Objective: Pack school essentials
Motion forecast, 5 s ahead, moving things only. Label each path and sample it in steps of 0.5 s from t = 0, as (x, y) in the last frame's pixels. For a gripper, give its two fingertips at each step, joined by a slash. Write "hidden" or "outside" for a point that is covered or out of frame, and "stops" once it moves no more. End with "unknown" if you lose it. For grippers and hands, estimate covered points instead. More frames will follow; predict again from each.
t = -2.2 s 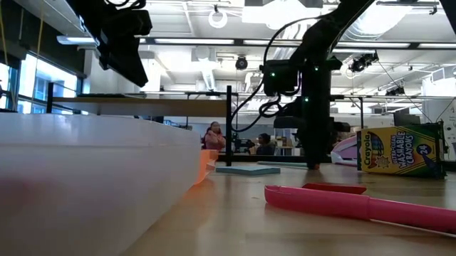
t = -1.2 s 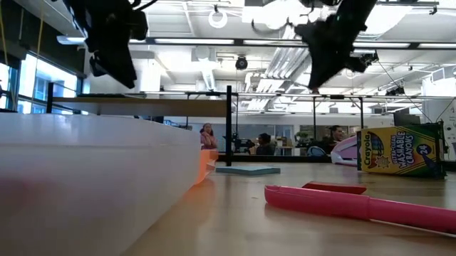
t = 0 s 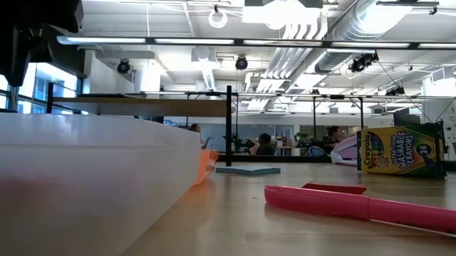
green pencil with orange eraser cap: hidden hidden (73, 35) (77, 80) hidden hidden hidden hidden hidden hidden hidden
robot's right gripper: outside outside (149, 81)/(149, 81) (161, 118)/(160, 118) (159, 117)/(159, 117) (198, 59)/(199, 65) (260, 51)/(258, 52) (292, 44)/(291, 46) (321, 41)/(330, 54) (300, 44)/(325, 79) (286, 77)/(309, 103)

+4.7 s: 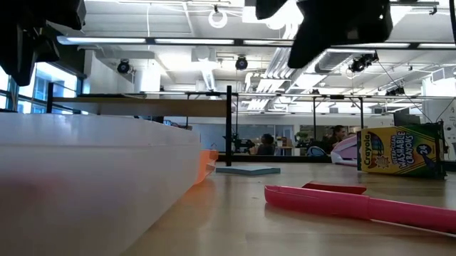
pink pen: (366, 208) (366, 208) (366, 208) (374, 205) (378, 201) hidden hidden (56, 48) hidden hidden hidden
robot's left gripper: (33, 90)/(27, 82) (34, 90)/(27, 82) (34, 90)/(27, 82) (34, 90)/(27, 82) (34, 90)/(27, 82) (34, 90)/(27, 82) (34, 90)/(27, 82) (34, 90)/(27, 82) (34, 90)/(27, 82) (36, 91)/(26, 81) (54, 93)/(45, 81)
robot's right gripper: (270, 27)/(299, 70) (302, 123)/(324, 139) (319, 206)/(341, 204) (346, 240)/(359, 231) (361, 239)/(366, 236) (276, 137)/(282, 139) outside (11, 46)/(25, 54) outside/(62, 87) outside/(146, 18) outside

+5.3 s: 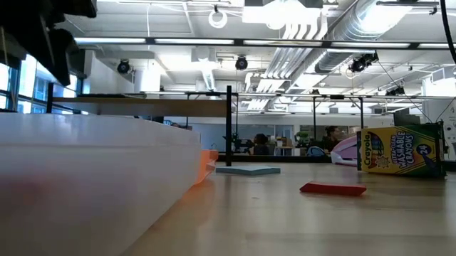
robot's left gripper: (74, 87)/(63, 75) (133, 61)/(125, 42) (166, 49)/(166, 34) (174, 49)/(176, 34) (191, 15)/outside (208, 28)/(215, 13) (229, 60)/(239, 47) (249, 70)/(259, 59) (241, 69)/(252, 60) (239, 70)/(256, 55) (239, 90)/(258, 79)
robot's right gripper: outside outside outside outside/(333, 4) (331, 21)/(333, 32) (338, 50)/(339, 59) (340, 71)/(340, 81) (342, 87)/(343, 97) stops

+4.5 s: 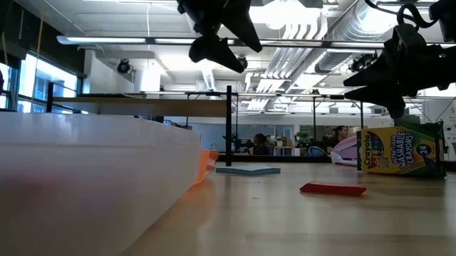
blue sticky note pad: (248, 170) (248, 170) (248, 170) (248, 170) (248, 170) (248, 170) (249, 170) (249, 170) (248, 169) (244, 164) (220, 112)
robot's left gripper: (239, 70)/(256, 55) (239, 90)/(258, 79) (231, 110)/(259, 98) (230, 127)/(262, 119) (233, 147)/(265, 143) (233, 157)/(266, 154) (233, 161)/(266, 160) (234, 167)/(266, 169) (234, 169)/(263, 174) (233, 161)/(257, 165) (232, 129)/(252, 129)
robot's right gripper: (342, 85)/(343, 96) (342, 85)/(343, 96) (342, 87)/(343, 98) (342, 88)/(343, 99) (343, 91)/(344, 101) (344, 95)/(345, 104) (344, 96)/(345, 106) (345, 98)/(346, 107) stops

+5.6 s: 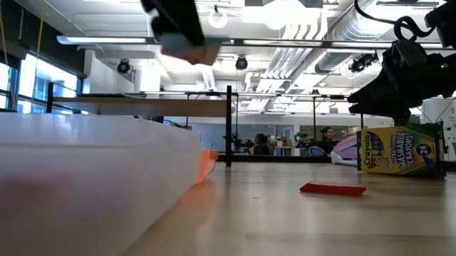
blue sticky note pad: (191, 48) (77, 26) (13, 85) hidden hidden hidden hidden hidden hidden hidden hidden
robot's left gripper: (200, 67)/(208, 55) (124, 67)/(97, 40) (42, 124)/outside (29, 141)/outside (41, 138)/outside (102, 67)/(45, 0) (166, 72)/(172, 29) (176, 67)/(195, 39) (156, 69)/(176, 50) (157, 74)/(173, 56) (158, 75)/(171, 56)
robot's right gripper: (346, 102)/(347, 111) (346, 102)/(347, 111) (346, 102)/(347, 111) (346, 102)/(347, 111) (346, 102)/(347, 111) (346, 102)/(347, 111) (346, 102)/(347, 111) (344, 97)/(347, 110) (338, 50)/(338, 66) (340, 25)/(341, 40) (349, 50)/(353, 62)

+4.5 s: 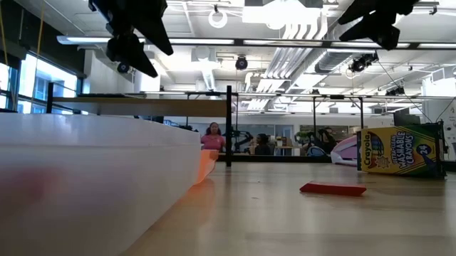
red eraser: (333, 189) (333, 189) (333, 189) (333, 189) (333, 189) (333, 189) (333, 189) (317, 176) (181, 48) (119, 100) hidden
robot's left gripper: (157, 74)/(173, 56) (158, 75)/(171, 56) (142, 85)/(156, 72) (135, 90)/(148, 79) (135, 90)/(148, 79) (135, 90)/(148, 79) (129, 92)/(134, 76) (134, 93)/(133, 79) (139, 95)/(135, 87) (139, 96)/(136, 87) (136, 97)/(134, 88)
robot's right gripper: (340, 25)/(341, 40) (349, 50)/(353, 62) (327, 83)/(335, 94) (336, 145)/(343, 147) (337, 188)/(343, 186) (345, 217)/(350, 210) (355, 224)/(358, 219) (324, 184)/(329, 182) (190, 53)/(203, 65) (118, 103)/(132, 113) (118, 112)/(132, 122)

